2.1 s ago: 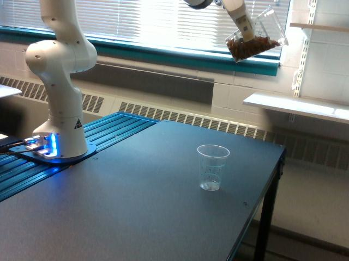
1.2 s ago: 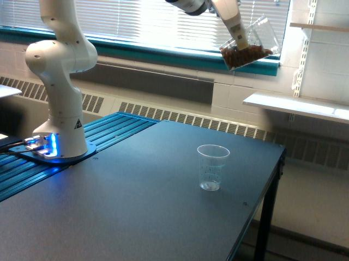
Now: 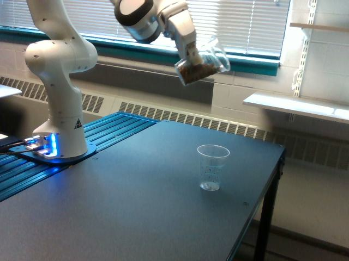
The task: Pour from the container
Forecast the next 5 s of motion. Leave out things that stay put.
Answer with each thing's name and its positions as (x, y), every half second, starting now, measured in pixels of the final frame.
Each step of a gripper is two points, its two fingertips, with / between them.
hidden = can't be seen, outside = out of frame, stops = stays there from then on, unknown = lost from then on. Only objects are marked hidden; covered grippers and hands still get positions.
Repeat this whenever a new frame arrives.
clear plastic pouring cup: (203, 63) (179, 94) (182, 104) (187, 110) (186, 114) (183, 119) (181, 126) (184, 128) (188, 127) (190, 123) (193, 117)
brown almonds: (196, 73) (173, 103) (176, 112) (180, 118) (180, 122) (178, 127) (177, 132) (180, 135) (185, 134) (186, 130) (189, 124)
gripper: (200, 70)/(200, 71) (177, 101)/(177, 101) (177, 111)/(177, 112) (186, 114)/(186, 114) (183, 118)/(183, 118) (180, 123)/(180, 123) (180, 128)/(180, 129) (180, 134)/(180, 134) (187, 131)/(187, 131) (188, 129)/(188, 129) (194, 119)/(194, 119)

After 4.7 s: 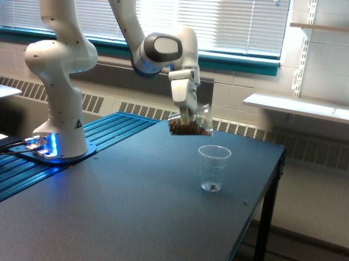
clear plastic pouring cup: (191, 122) (195, 113) (194, 114) (193, 115) stops
brown almonds: (187, 129) (191, 121) (189, 121) (189, 122) (189, 123) (187, 125) (187, 125) stops
gripper: (189, 126)/(189, 126) (194, 117)/(195, 117) (192, 118)/(192, 118) (193, 117)/(194, 118) (191, 120)/(191, 121) (188, 122)/(188, 123) (190, 122)/(189, 122) (190, 121)/(189, 121) stops

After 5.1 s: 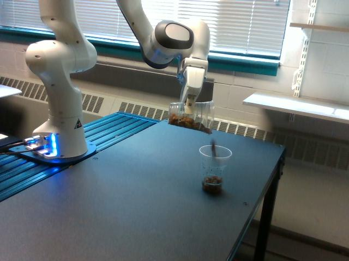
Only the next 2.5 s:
brown almonds: (190, 124) (200, 150) (211, 177) (213, 182) stops

